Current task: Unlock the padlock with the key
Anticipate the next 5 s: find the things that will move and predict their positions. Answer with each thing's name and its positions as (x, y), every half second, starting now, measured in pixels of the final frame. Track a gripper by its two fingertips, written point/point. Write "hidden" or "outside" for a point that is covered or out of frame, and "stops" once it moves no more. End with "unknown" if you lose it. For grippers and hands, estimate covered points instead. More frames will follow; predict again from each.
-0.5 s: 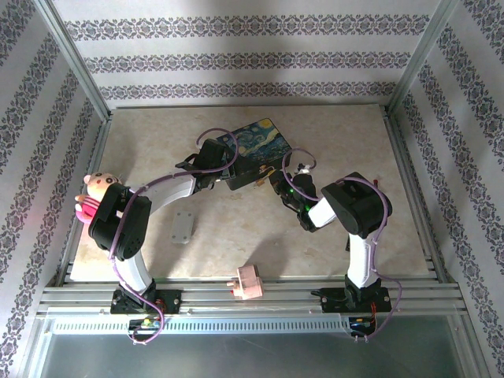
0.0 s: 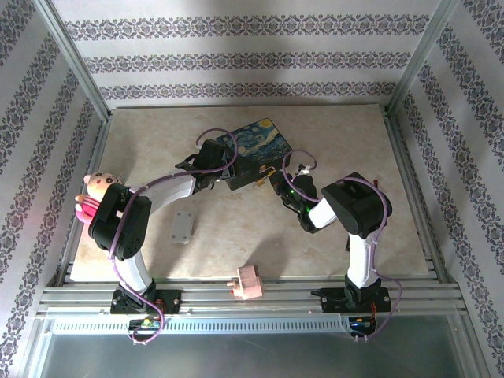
brass padlock: (265, 177) (265, 177) (265, 177) (266, 177) (269, 177) (272, 178) (276, 179) (284, 184) (293, 190) (300, 195) (306, 202)
small metal key: (256, 186) (256, 185) (255, 185) (256, 184) (259, 185) (261, 185) (265, 186) (275, 192) (286, 200) (294, 208) (302, 214)
robot's left gripper: (210, 172)/(232, 167) (210, 172)/(232, 167) (209, 173)/(232, 167) (209, 173)/(231, 167) (210, 173)/(231, 167) (210, 173)/(231, 167) (210, 173)/(231, 167) (209, 174)/(231, 167) (206, 175)/(228, 168) (206, 180)/(230, 175) (206, 184)/(231, 180)
robot's right gripper: (272, 173)/(272, 173) (272, 174)/(272, 174) (272, 174)/(272, 174) (272, 174)/(272, 174) (275, 172)/(275, 172) (279, 175)/(279, 175) (281, 177)/(281, 177) (290, 177)/(290, 177) (300, 186)/(300, 186) (304, 188)/(304, 188) (311, 197)/(312, 197)

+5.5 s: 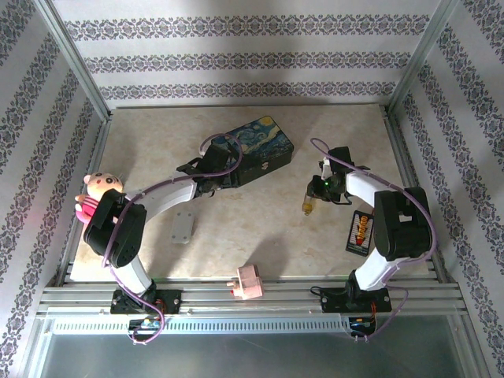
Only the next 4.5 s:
Starry Night painted box: (254, 150) (254, 150) (253, 151) (252, 154) (251, 161) stops
robot's left gripper: (209, 181)/(234, 178) (207, 178)/(232, 174) (210, 176)/(230, 171) (216, 172)/(229, 167) (213, 168)/(228, 163) (162, 171)/(186, 159) (135, 189)/(162, 179) (140, 185)/(168, 183) (154, 176)/(180, 178) (152, 172)/(178, 174)
robot's right gripper: (310, 193)/(314, 195) (301, 154)/(316, 158) (287, 134)/(296, 136) (282, 149)/(288, 150) (285, 160)/(293, 161) (323, 170)/(338, 174) (338, 180)/(367, 186) (338, 178)/(368, 183) (338, 181)/(367, 185) (329, 175)/(356, 177)

